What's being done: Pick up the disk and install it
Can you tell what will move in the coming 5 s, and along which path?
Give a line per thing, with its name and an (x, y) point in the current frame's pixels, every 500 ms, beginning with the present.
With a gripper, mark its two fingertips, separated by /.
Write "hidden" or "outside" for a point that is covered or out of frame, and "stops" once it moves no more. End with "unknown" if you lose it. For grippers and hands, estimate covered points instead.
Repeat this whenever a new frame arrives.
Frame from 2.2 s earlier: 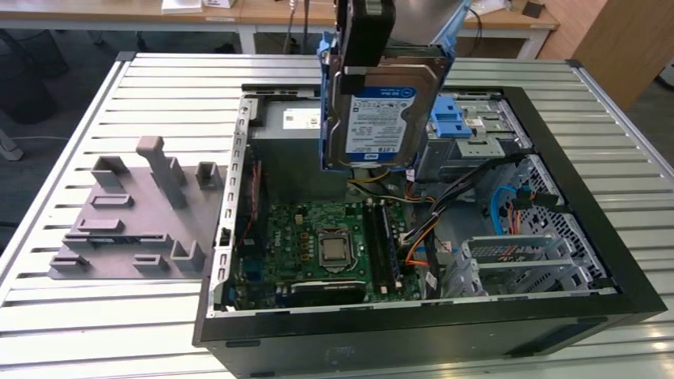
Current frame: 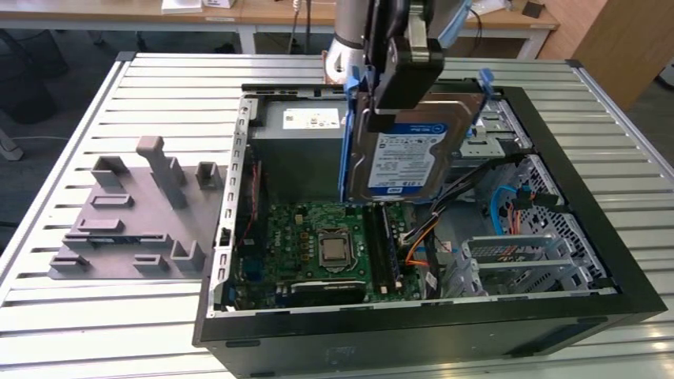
hard disk in blue caddy: (405, 142) (412, 148) (416, 155) (423, 164) (435, 170) (450, 173) (461, 178) (468, 183) (478, 184) (484, 185) (490, 187)
gripper: (377, 109)/(382, 129) (384, 112)/(389, 133) (386, 122)/(392, 144) (391, 132)/(397, 155) (405, 138)/(412, 161) (422, 139)/(429, 162) (430, 143)/(438, 166) (436, 149)/(444, 173) (447, 150)/(456, 174) (455, 150)/(465, 175) (461, 153)/(471, 177)

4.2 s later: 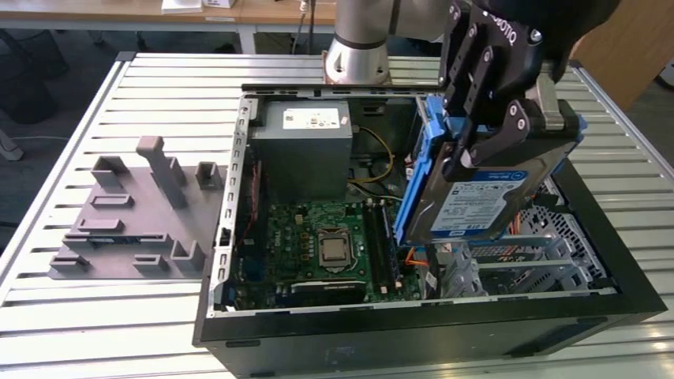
hard disk in blue caddy: (481, 184) (487, 186) (492, 188) (497, 190) (505, 191) (513, 191) (521, 191) (528, 192) (537, 192) (544, 192) (550, 192)
gripper: (451, 150)/(460, 174) (457, 151)/(467, 175) (463, 155)/(473, 179) (469, 156)/(480, 181) (476, 156)/(487, 181) (485, 156)/(497, 181) (495, 157)/(507, 181) (501, 157)/(514, 182) (512, 157)/(525, 182) (521, 157)/(534, 182) (529, 158)/(543, 182)

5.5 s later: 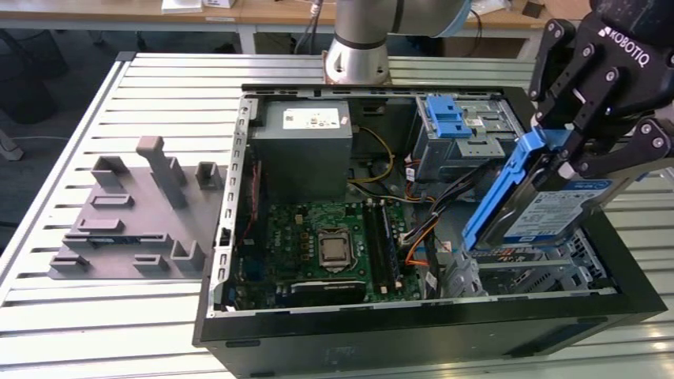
hard disk in blue caddy: (555, 193) (557, 193) (559, 194) (560, 196) (561, 198) (559, 201) (558, 203) (556, 206) (554, 209) (552, 212) (550, 214)
gripper: (533, 158)/(547, 182) (536, 159)/(550, 183) (538, 160)/(552, 184) (540, 161)/(554, 185) (541, 163)/(555, 187) (541, 166)/(555, 190) (540, 168)/(554, 192) (538, 171)/(552, 195) (537, 174)/(551, 198) (535, 176)/(548, 200) (533, 179)/(546, 203)

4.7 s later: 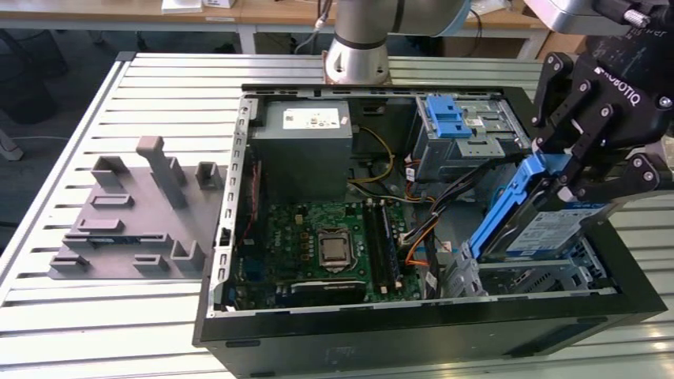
hard disk in blue caddy: (551, 213) (549, 215) (547, 218) (546, 219) (544, 221) (542, 223) (539, 227) (531, 236) (510, 259) (502, 268) (502, 268)
gripper: (534, 178)/(548, 201) (533, 180)/(546, 204) (532, 182)/(545, 206) (530, 185)/(543, 208) (529, 187)/(542, 210) (527, 189)/(540, 212) (526, 191)/(538, 214) (524, 192)/(537, 217) (522, 191)/(537, 220) (524, 200)/(531, 215) (525, 209)/(526, 210)

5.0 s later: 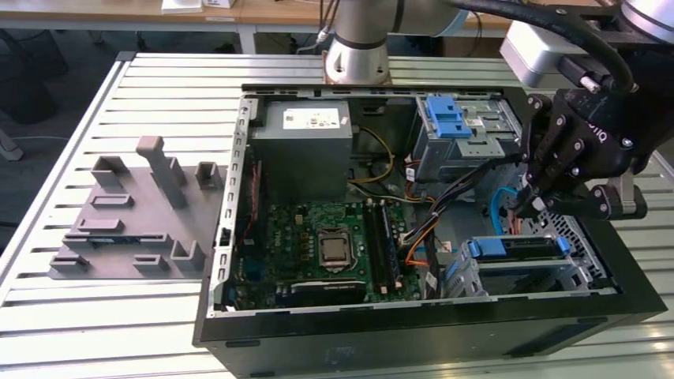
gripper: (525, 209)/(526, 210) (524, 212)/(524, 212) (521, 215)/(522, 215) (520, 217)/(520, 217) (522, 218)/(522, 218) (534, 217)/(535, 217) (553, 214)/(553, 215) (561, 210)/(561, 210) stops

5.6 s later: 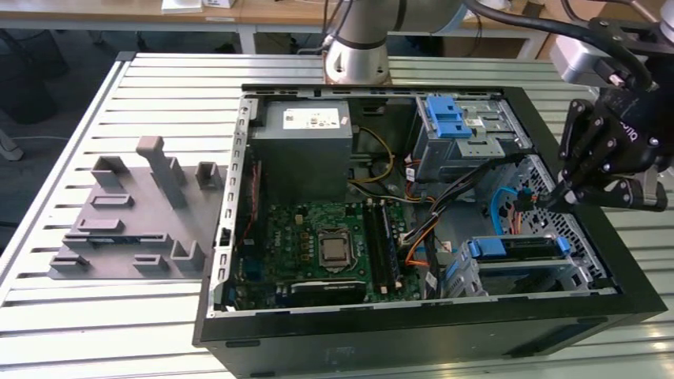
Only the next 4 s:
gripper: (559, 203)/(559, 204) (559, 199)/(559, 199) (559, 197)/(559, 198) (559, 200)/(560, 201) (555, 192)/(557, 198) (552, 188)/(555, 198) (550, 189)/(553, 199) (548, 189)/(551, 199) (545, 187)/(548, 197)

